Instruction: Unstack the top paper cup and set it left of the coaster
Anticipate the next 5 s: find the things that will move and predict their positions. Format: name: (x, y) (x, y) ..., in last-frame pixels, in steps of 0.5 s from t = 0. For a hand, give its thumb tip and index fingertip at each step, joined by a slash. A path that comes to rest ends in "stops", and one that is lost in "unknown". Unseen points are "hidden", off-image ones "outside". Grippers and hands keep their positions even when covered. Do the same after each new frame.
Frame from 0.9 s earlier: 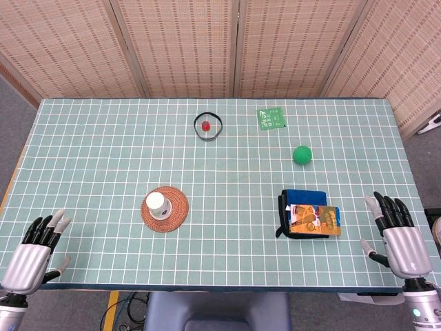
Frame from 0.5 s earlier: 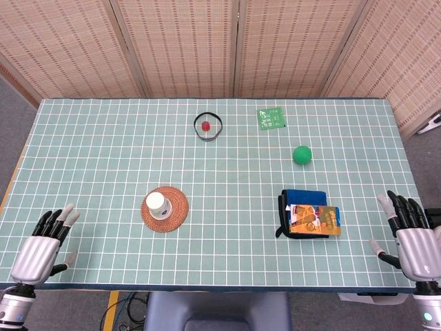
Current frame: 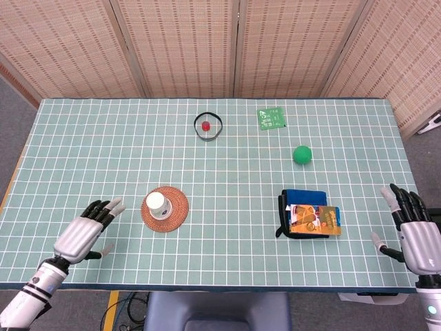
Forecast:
white paper cup with logo: (158, 205) (158, 205) (158, 205) (158, 205) (158, 205) (158, 205) (158, 205) (159, 206) (160, 206) (156, 203) (134, 199)
left robot hand: (112, 246)/(124, 206) (139, 225)/(156, 188) (149, 216)/(166, 181) (150, 213)/(165, 183) (147, 213)/(161, 185) (148, 212)/(161, 188) (150, 212)/(162, 190) (152, 212)/(163, 190) (153, 212)/(163, 191) (149, 211)/(159, 190) (127, 208)/(137, 186)
right robot hand: (373, 233)/(383, 188) (382, 230)/(393, 185) (384, 226)/(397, 181) (385, 225)/(398, 180) (385, 224)/(398, 181) (385, 224)/(398, 181) (385, 225)/(399, 181) (385, 225)/(399, 181) (386, 226)/(401, 181) (387, 226)/(400, 181) (384, 227)/(395, 183)

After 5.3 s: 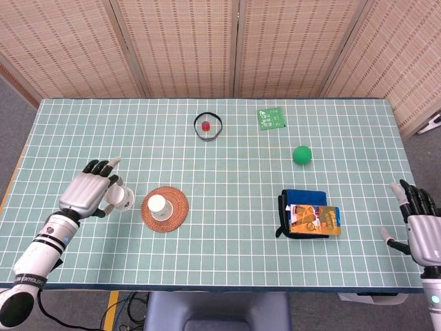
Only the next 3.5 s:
left robot hand: (113, 206)/(121, 183) (112, 210)/(119, 190) (112, 210)/(119, 190) (109, 210)/(115, 190) (111, 210)/(120, 186) (109, 213)/(119, 181) (84, 223)/(88, 184) (56, 233)/(52, 192)
right robot hand: (382, 228)/(392, 183) (381, 229)/(392, 186) (378, 229)/(388, 186) (379, 229)/(388, 187) (380, 231)/(389, 187) (380, 231)/(389, 187) (376, 232)/(384, 190) (371, 234)/(376, 192)

